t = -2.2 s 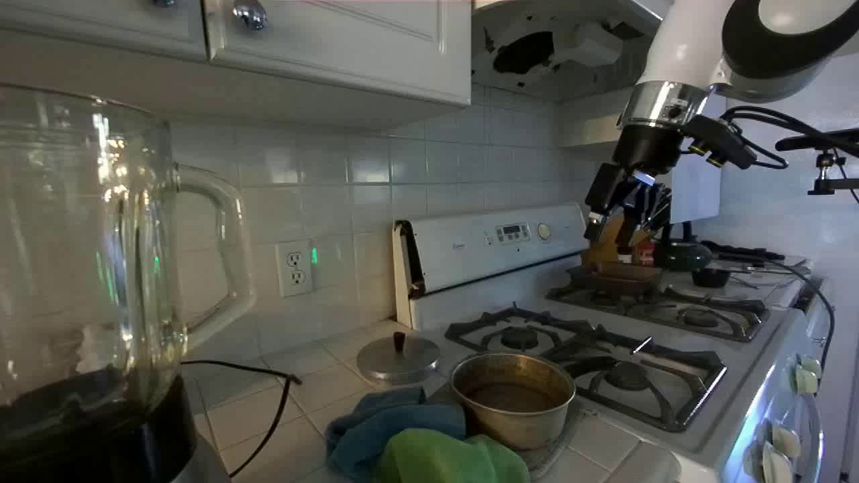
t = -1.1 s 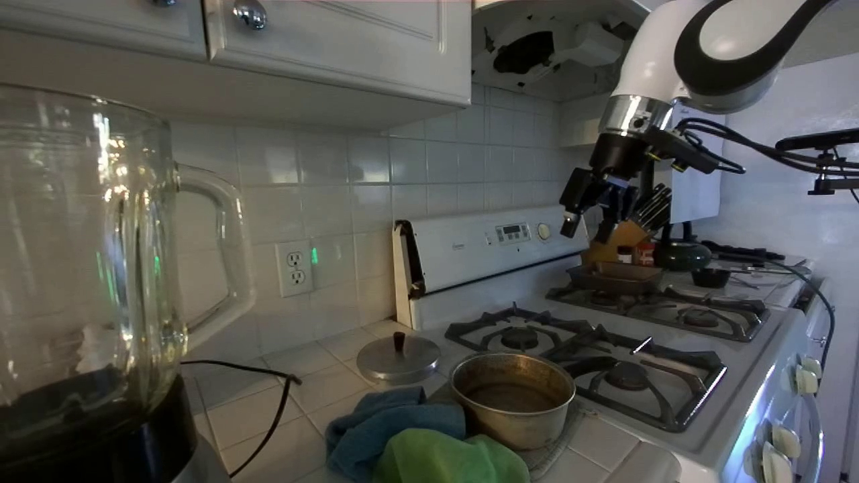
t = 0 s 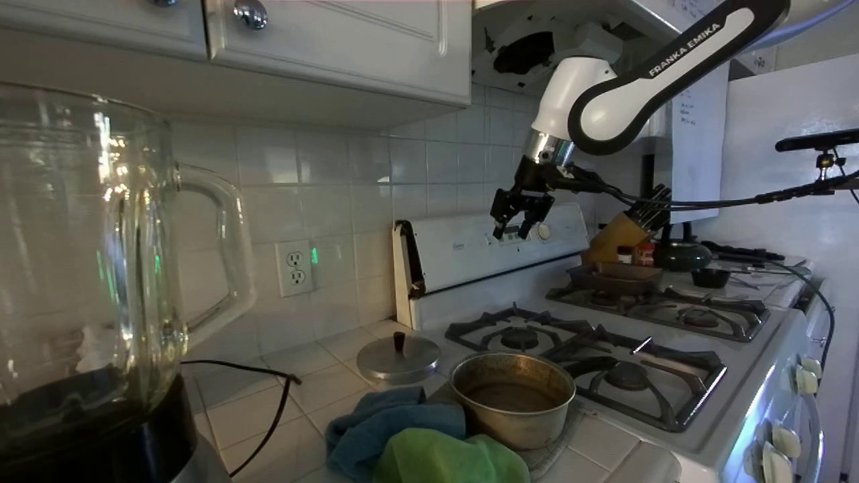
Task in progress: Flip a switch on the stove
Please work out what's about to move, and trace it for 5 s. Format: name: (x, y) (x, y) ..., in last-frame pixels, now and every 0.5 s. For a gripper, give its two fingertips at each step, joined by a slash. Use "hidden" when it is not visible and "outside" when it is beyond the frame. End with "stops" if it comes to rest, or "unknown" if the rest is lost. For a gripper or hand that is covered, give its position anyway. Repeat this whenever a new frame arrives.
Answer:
gripper: (521, 238)/(497, 238) (501, 239)/(493, 240) (499, 234)/(499, 234) (500, 236)/(500, 236) (498, 243)/(498, 243) stops

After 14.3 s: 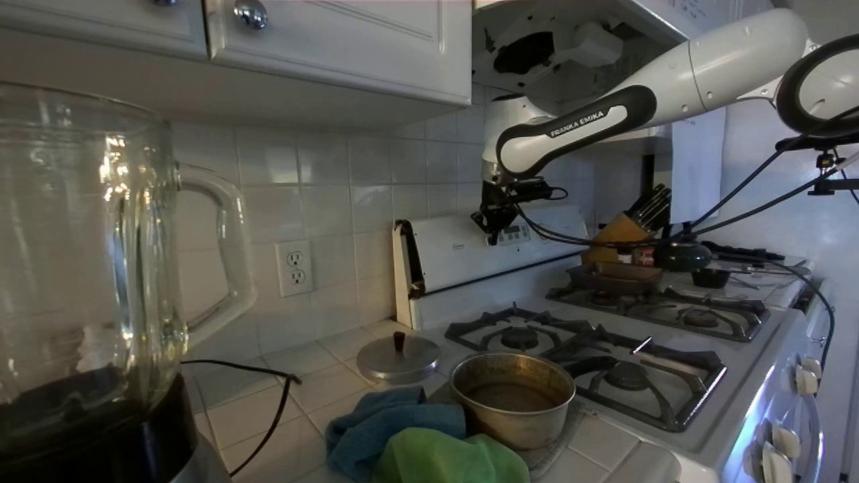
gripper: (493, 244)/(493, 244) (493, 245)/(493, 245) (493, 246)/(493, 246) (493, 246)/(493, 246) (493, 247)/(493, 247) (491, 245)/(491, 245) (513, 254)/(513, 254) (548, 265)/(547, 265) (599, 266)/(599, 266) (643, 258)/(633, 261) (668, 243)/(647, 248)

